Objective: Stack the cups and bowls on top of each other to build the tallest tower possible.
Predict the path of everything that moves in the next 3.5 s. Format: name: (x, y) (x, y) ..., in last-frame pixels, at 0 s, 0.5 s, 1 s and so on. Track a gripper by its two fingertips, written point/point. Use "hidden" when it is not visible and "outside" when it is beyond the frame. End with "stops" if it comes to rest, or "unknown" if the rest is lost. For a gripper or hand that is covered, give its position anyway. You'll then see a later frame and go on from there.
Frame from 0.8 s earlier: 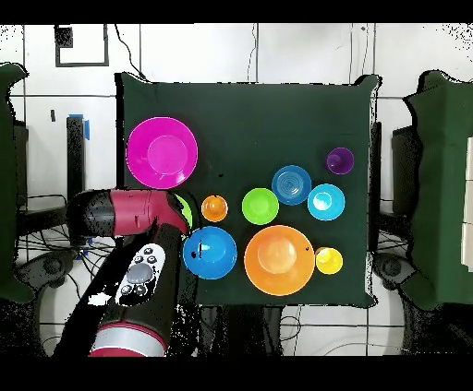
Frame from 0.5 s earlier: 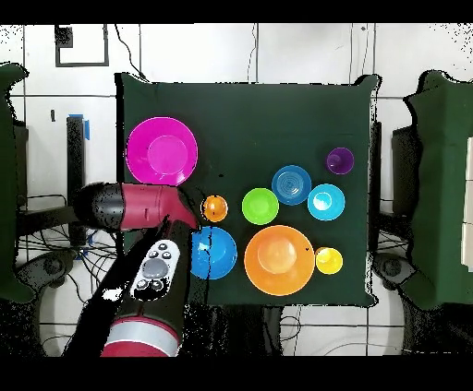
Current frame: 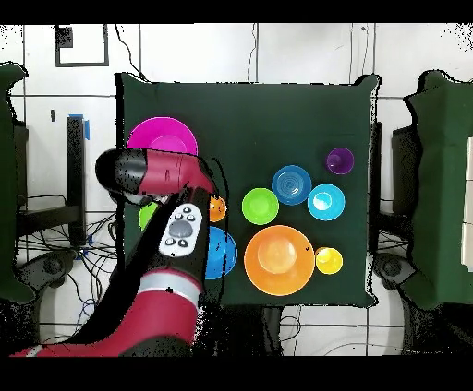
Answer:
large magenta bowl: (163, 153) (163, 153) (154, 147) (154, 129) (186, 113) (207, 103) (210, 110) (209, 118)
gripper: (159, 187)/(171, 196) (148, 157)/(159, 166) (140, 144)/(149, 153) (142, 128)/(152, 137) (178, 109)/(187, 120) (200, 103)/(208, 115) (198, 112)/(206, 123) (201, 126)/(209, 136)

